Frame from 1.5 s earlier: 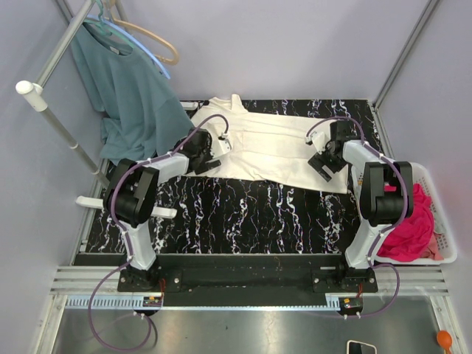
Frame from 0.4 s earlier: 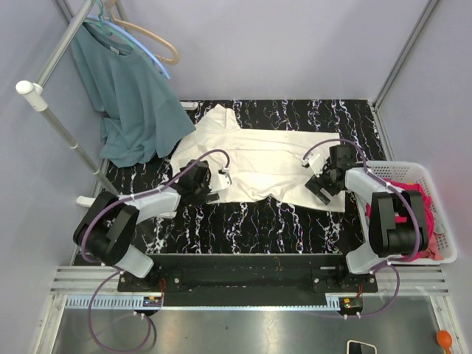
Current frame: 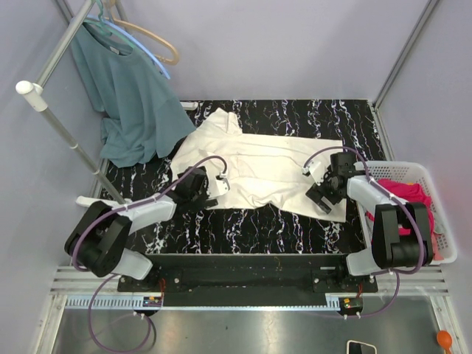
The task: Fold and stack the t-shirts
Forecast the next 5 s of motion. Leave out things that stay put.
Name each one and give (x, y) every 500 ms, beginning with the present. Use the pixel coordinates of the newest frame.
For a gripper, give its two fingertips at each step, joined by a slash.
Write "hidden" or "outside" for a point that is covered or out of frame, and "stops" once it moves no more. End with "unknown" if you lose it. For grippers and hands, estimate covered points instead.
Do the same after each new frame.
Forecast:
cream t-shirt: (259, 170) (257, 174) (256, 177) (254, 181) stops
robot's left gripper: (190, 178)/(198, 200) (185, 183)/(193, 206) (184, 174)/(194, 197) (194, 121)/(206, 142) (210, 116)/(219, 136) (210, 115)/(218, 136) (211, 116)/(218, 136) (210, 114)/(217, 135) (206, 112)/(214, 133) (208, 110)/(215, 130) (216, 108)/(225, 127)
robot's right gripper: (322, 208)/(335, 191) (323, 213)/(336, 195) (325, 203)/(340, 186) (317, 159)/(334, 146) (324, 147)/(342, 141) (324, 149)/(341, 145) (328, 149)/(344, 145) (328, 148)/(341, 144) (330, 150)/(337, 148) (333, 152)/(333, 152) (333, 155)/(333, 155)

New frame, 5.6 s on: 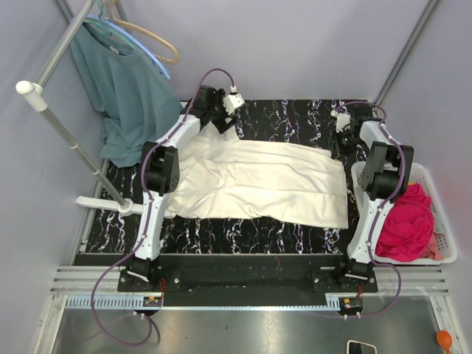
robot's left gripper: (221, 107)/(231, 125) (223, 106)/(233, 124) (224, 112)/(231, 127) (230, 125)/(231, 126) (229, 124)/(229, 124) (221, 104)/(228, 122) (215, 114)/(223, 132) (219, 125)/(225, 142) (222, 134)/(223, 142) (223, 142)/(223, 142) (221, 117)/(226, 137)
robot's right gripper: (333, 158)/(333, 158) (332, 161)/(332, 161) (332, 162)/(332, 162) (332, 164)/(332, 164) (332, 164)/(332, 164) (332, 165)/(332, 165) (331, 166)/(331, 166) (330, 167)/(330, 167) stops

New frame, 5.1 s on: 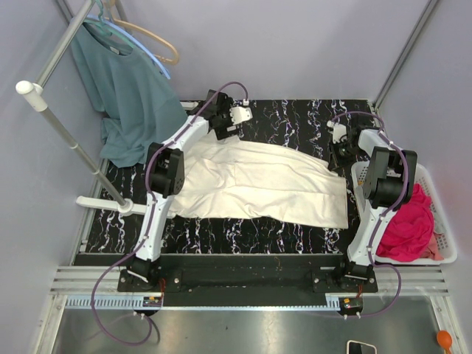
robot's left gripper: (221, 113)/(227, 133) (225, 110)/(231, 130) (226, 119)/(230, 139) (225, 130)/(228, 148) (227, 107)/(232, 124) (227, 124)/(233, 138) (234, 130)/(236, 140) (238, 136)/(239, 140) (235, 138)/(235, 138) (232, 128)/(232, 128) (225, 110)/(231, 131)

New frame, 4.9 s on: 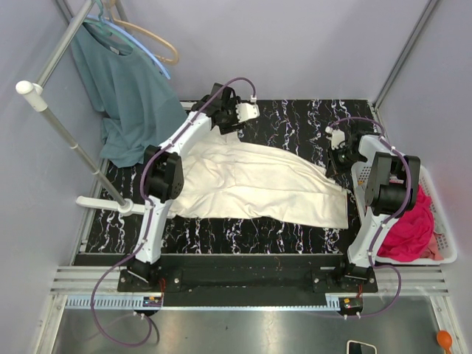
robot's left gripper: (227, 112)/(231, 128) (221, 116)/(230, 135) (226, 121)/(232, 135) (230, 134)/(230, 134) (228, 127)/(228, 127) (224, 120)/(224, 120) (225, 124)/(225, 124) (222, 125)/(222, 125) (217, 134)/(217, 134) (214, 156)/(214, 156) (217, 164)/(217, 164)
robot's right gripper: (327, 176)/(327, 176) (327, 176)/(327, 176) (327, 178)/(327, 178) (326, 180)/(326, 180) (328, 177)/(328, 177) (333, 161)/(333, 161) (338, 145)/(338, 145) (340, 147)/(340, 147) (340, 158)/(340, 158) (337, 175)/(337, 175) (337, 180)/(337, 180)

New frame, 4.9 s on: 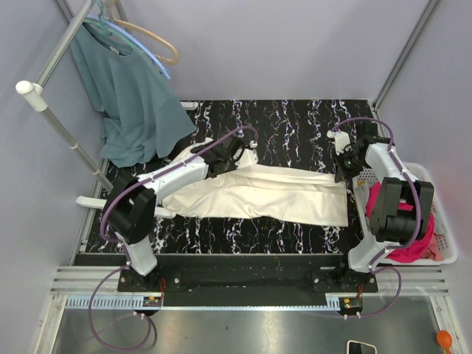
robot's left gripper: (216, 163)/(216, 163) (218, 170)/(218, 170) (218, 177)/(218, 177) (216, 183)/(216, 183) stops
robot's right gripper: (336, 180)/(336, 180) (336, 181)/(338, 180) (329, 188)/(337, 183) (329, 177)/(338, 172) (327, 175)/(336, 170) (326, 179)/(334, 174) (325, 188)/(333, 183) (323, 194)/(331, 188) (320, 207)/(328, 201) (323, 207)/(331, 200) (327, 190)/(335, 183)

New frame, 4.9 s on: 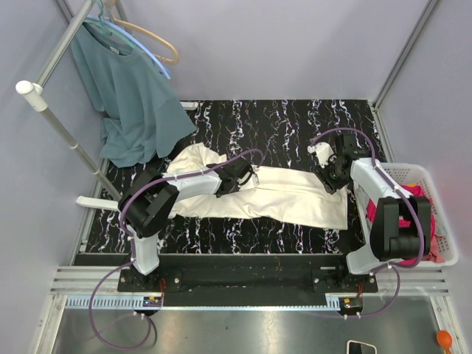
robot's right gripper: (327, 191)/(335, 184) (327, 187)/(335, 180) (327, 194)/(335, 187) (328, 199)/(336, 192) (329, 197)/(334, 192) (332, 197)/(335, 195) (334, 196)/(334, 196) (336, 201)/(336, 201) (331, 219)/(340, 211) (327, 205)/(339, 195) (322, 198)/(333, 190)

